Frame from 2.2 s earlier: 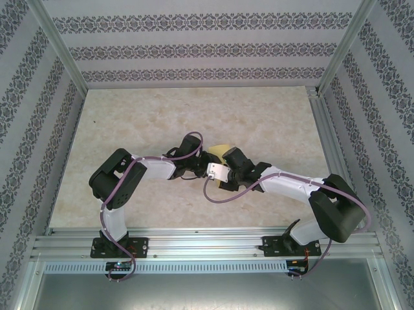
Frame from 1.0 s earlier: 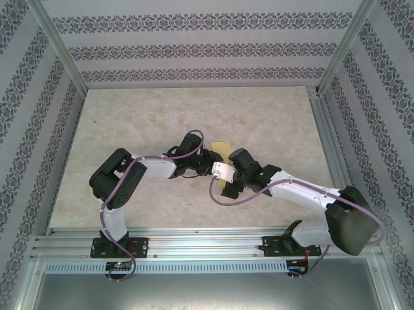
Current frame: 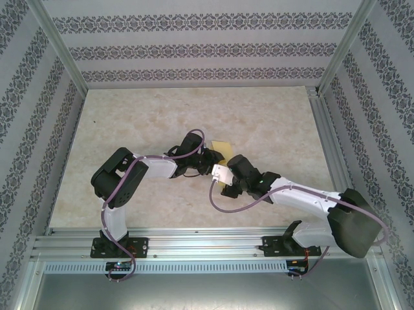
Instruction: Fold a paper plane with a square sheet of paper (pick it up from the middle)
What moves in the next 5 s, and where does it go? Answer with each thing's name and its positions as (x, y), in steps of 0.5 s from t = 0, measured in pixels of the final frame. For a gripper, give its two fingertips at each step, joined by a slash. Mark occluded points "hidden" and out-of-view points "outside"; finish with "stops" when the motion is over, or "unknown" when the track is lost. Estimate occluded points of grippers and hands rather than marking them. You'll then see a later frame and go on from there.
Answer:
yellow folded paper: (224, 163) (224, 163) (224, 163) (223, 163) (218, 161) (216, 161) (216, 166) (217, 168) (222, 164) stops
robot's left gripper: (222, 166)/(225, 161) (223, 166)/(225, 161) (223, 166)/(225, 161) (220, 167)/(224, 161) (194, 157)/(203, 147) (189, 159)/(197, 152) (196, 157)/(202, 153) (193, 158)/(199, 154) (201, 166)/(207, 162) (210, 169)/(217, 161) (216, 164)/(218, 161)
robot's right gripper: (223, 187)/(230, 168) (221, 178)/(226, 165) (225, 176)/(226, 174) (222, 174)/(222, 174) (210, 176)/(210, 176) (212, 170)/(212, 170) (219, 169)/(219, 169) (209, 171)/(209, 171) (216, 173)/(216, 173) stops

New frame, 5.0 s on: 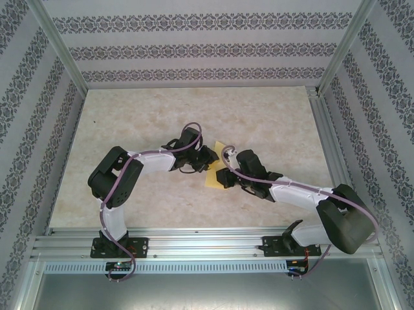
robot's left gripper: (216, 164)/(218, 161) (218, 162)/(219, 160) (218, 162)/(219, 160) (218, 161)/(220, 159) (213, 164)/(219, 158) (203, 158)/(209, 154) (205, 164)/(209, 162) (211, 164)/(214, 162) stops

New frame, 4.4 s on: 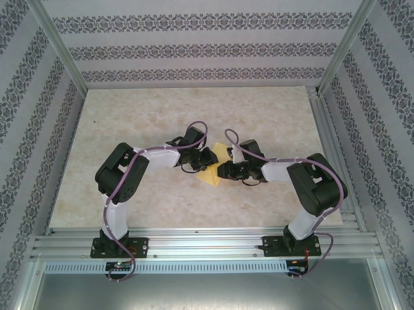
robot's right gripper: (216, 174)/(219, 174) (219, 172)/(219, 172) (220, 171)/(220, 171) (220, 170)/(220, 170) (221, 171)/(221, 171) (221, 171)/(221, 171) (221, 170)/(221, 170) (221, 170)/(221, 170) (221, 170)/(221, 170) (221, 170)/(221, 170) (220, 167)/(223, 167)

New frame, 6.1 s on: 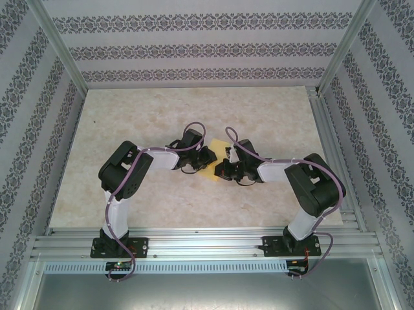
robot's left gripper: (213, 162)/(215, 160) (213, 162)/(215, 160) (213, 162)/(215, 160) (213, 162)/(215, 160) (214, 162)/(216, 160) (214, 162)/(216, 160) (214, 162)/(217, 160) (215, 162)/(217, 160) (215, 161)/(217, 159) (213, 158)/(216, 156) (213, 153)/(215, 151)
robot's right gripper: (213, 174)/(213, 174) (215, 174)/(215, 174) (211, 172)/(211, 172) (213, 174)/(213, 174) (214, 176)/(214, 176) (217, 179)/(217, 179) (219, 184)/(219, 184) (215, 176)/(215, 176) stops

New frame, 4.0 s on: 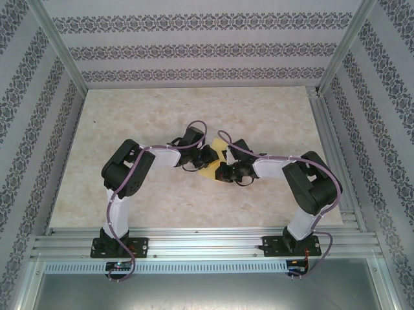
robot's left gripper: (215, 161)/(217, 159) (213, 158)/(216, 156) (213, 154)/(215, 151) (211, 149)/(214, 146) (202, 138)/(207, 135) (215, 155)/(218, 153) (219, 163)/(221, 161) (219, 163)/(221, 161) (218, 157)/(222, 154) (212, 156)/(216, 153) (214, 161)/(217, 159)
robot's right gripper: (216, 179)/(216, 179) (217, 178)/(217, 178) (217, 178)/(217, 178) (219, 180)/(219, 180) (225, 169)/(226, 169) (219, 176)/(219, 176) (219, 179)/(219, 179) (224, 186)/(224, 186) (227, 166)/(232, 168) stops

